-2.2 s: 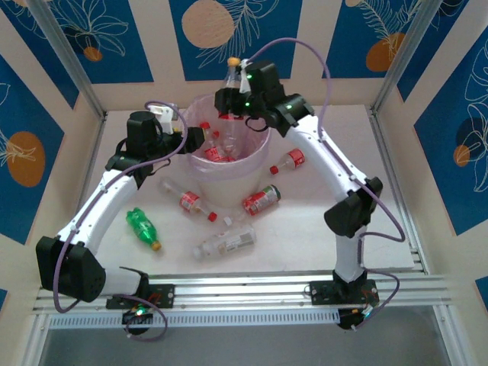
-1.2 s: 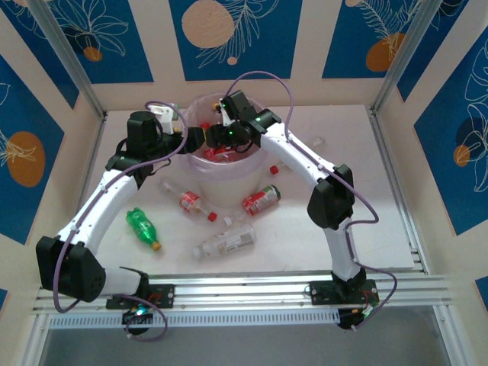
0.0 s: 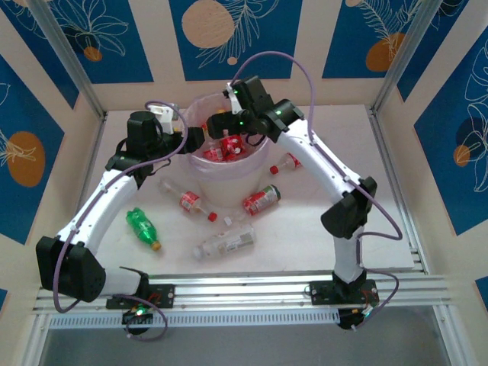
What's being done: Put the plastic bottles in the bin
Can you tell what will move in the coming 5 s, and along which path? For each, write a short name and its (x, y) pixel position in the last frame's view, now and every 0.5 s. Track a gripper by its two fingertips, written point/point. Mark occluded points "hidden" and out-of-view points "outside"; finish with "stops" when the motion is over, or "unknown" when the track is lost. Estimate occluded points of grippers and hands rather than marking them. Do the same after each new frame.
clear cola bottle with red cap: (299, 156) (299, 156) (299, 156) (299, 156) (299, 156) (299, 155) (301, 150) (312, 129) (310, 110) (276, 110) (242, 110)
robot's right gripper: (214, 128)/(241, 121) (263, 101)/(293, 102) (303, 121)/(327, 135) (292, 140)/(311, 157) (287, 150)/(305, 166) (289, 154)/(302, 165) (291, 154)/(303, 164) (302, 130)/(316, 137) (301, 110)/(316, 116) (257, 100)/(273, 101) (206, 112)/(221, 111)

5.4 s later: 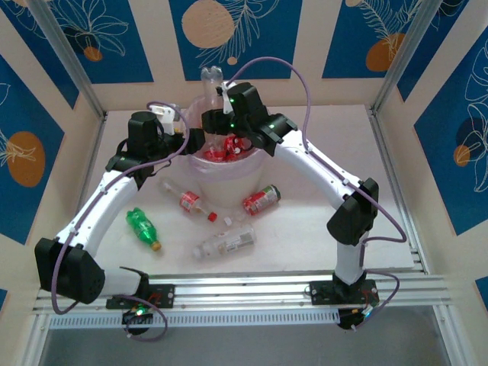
clear cola bottle with red cap: (215, 111) (218, 120) (219, 129) (216, 145) stops
robot's right gripper: (205, 120)/(220, 118) (210, 126)/(226, 123) (215, 138)/(233, 135) (216, 131)/(237, 126) (212, 134)/(227, 131) (219, 122)/(237, 119) (276, 133)/(296, 137) (266, 211)/(287, 216) (245, 242)/(263, 223) (235, 257)/(236, 230) (224, 259)/(221, 231)

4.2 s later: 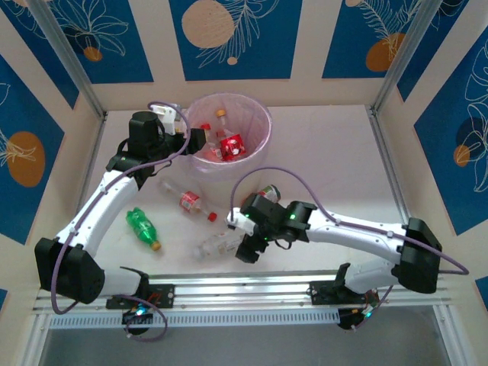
white-label bottle with white cap: (226, 243) (226, 243) (226, 243) (230, 240) (247, 229) (290, 200) (303, 170) (266, 142) (230, 114) (229, 127) (228, 141)
robot's right gripper: (241, 251)/(251, 227) (228, 259)/(227, 230) (222, 254)/(219, 229) (223, 246)/(222, 229) (236, 235)/(239, 217) (283, 211)/(294, 198) (316, 153)/(335, 151) (267, 101)/(287, 94) (221, 113)/(237, 104) (222, 130)/(237, 122) (224, 135)/(243, 126)

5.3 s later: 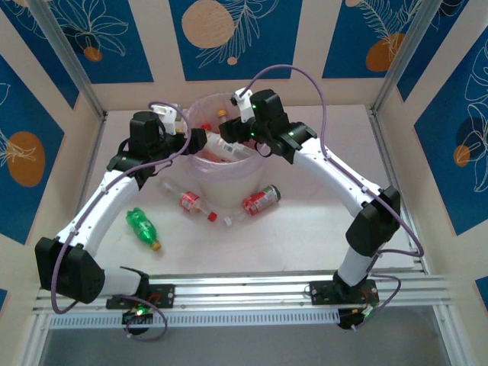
red-label bottle with yellow cap: (233, 141) (233, 141) (233, 141) (236, 140) (241, 139) stops
clear cola bottle with red cap: (216, 148) (216, 148) (216, 148) (218, 148) (223, 147) stops
slim clear bottle with red cap: hidden hidden hidden hidden hidden hidden (158, 149) (158, 149) (158, 149) (157, 149) (151, 142)
white bin with pink liner: (228, 149) (228, 149) (228, 149) (230, 148) (235, 148) stops
robot's left gripper: (185, 133)/(205, 134) (185, 133)/(205, 134) (185, 133)/(205, 134) (185, 133)/(205, 134) (195, 132)/(215, 132) (189, 133)/(215, 136) (116, 120)/(147, 116) (123, 145)/(148, 139) (142, 142)/(165, 143) (152, 149)/(167, 150) (152, 149)/(164, 150)
robot's right gripper: (224, 127)/(240, 119) (216, 136)/(227, 131) (217, 131)/(231, 125) (262, 120)/(282, 115) (296, 157)/(315, 161) (296, 151)/(314, 158) (283, 128)/(299, 135) (271, 135)/(285, 141) stops

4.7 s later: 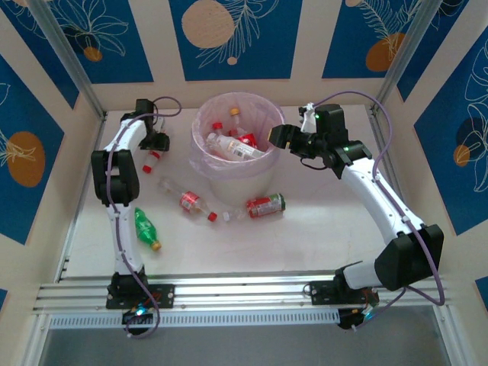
slim clear bottle with red cap: (156, 149) (148, 136) (154, 94) (214, 98) (235, 118) (242, 130) (249, 138) (253, 143) stops
robot's left gripper: (154, 148)/(165, 149) (144, 136)/(157, 137) (142, 90)/(158, 92) (216, 98)/(227, 100) (233, 122)/(243, 124) (233, 121)/(252, 125) (244, 126)/(256, 129) (242, 124)/(258, 128) (187, 114)/(211, 117) (142, 208)/(164, 199) (131, 240)/(152, 221)

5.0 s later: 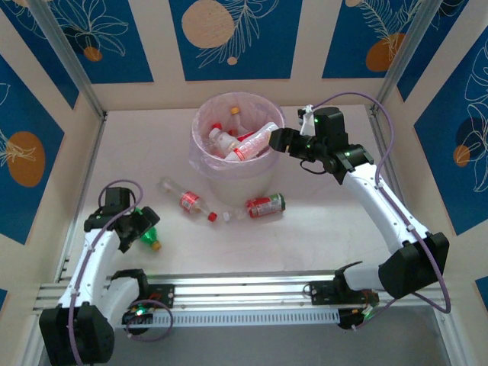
green bottle with yellow cap: (143, 229) (143, 231) (143, 230) (152, 224) (159, 220) (156, 223) (153, 225) (140, 187) (160, 117) (215, 108) (237, 124)
robot's left gripper: (131, 240)/(152, 221) (136, 248)/(153, 229) (137, 241)/(151, 225) (131, 200)/(143, 189) (133, 185)/(153, 172) (147, 231)/(168, 214) (150, 235)/(165, 223) (138, 198)/(152, 188) (157, 124)/(173, 124) (209, 113)/(223, 119) (234, 124)/(247, 132)
robot's right gripper: (271, 139)/(285, 143) (271, 139)/(285, 143) (271, 139)/(285, 143) (272, 139)/(286, 144) (273, 140)/(286, 144) (273, 140)/(286, 144) (273, 140)/(286, 144) (272, 140)/(286, 144) (272, 140)/(287, 144) (284, 130)/(298, 136) (281, 133)/(292, 138)

